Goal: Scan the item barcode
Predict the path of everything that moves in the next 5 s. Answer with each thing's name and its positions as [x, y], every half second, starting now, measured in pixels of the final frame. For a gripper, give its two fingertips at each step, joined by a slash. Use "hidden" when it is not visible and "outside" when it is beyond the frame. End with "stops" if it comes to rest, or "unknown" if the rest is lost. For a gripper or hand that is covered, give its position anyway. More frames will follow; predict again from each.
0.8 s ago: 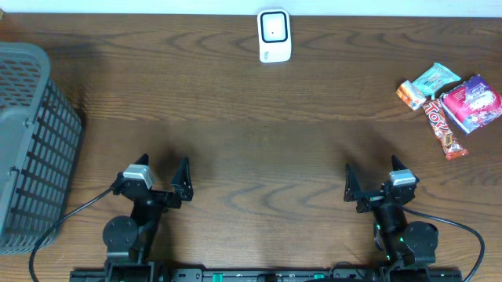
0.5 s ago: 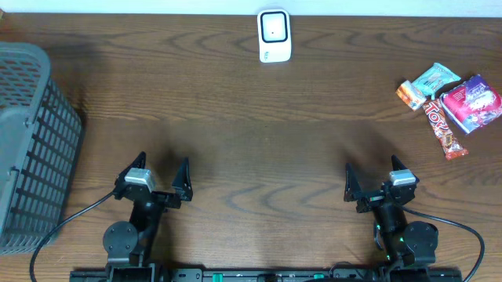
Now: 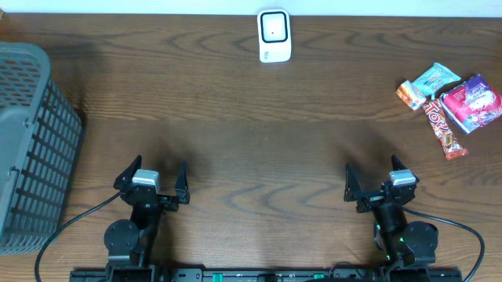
robot's left gripper: [143, 157]/[184, 164] [142, 157]/[183, 163] [138, 157]/[180, 163] [133, 159]/[175, 161] stops

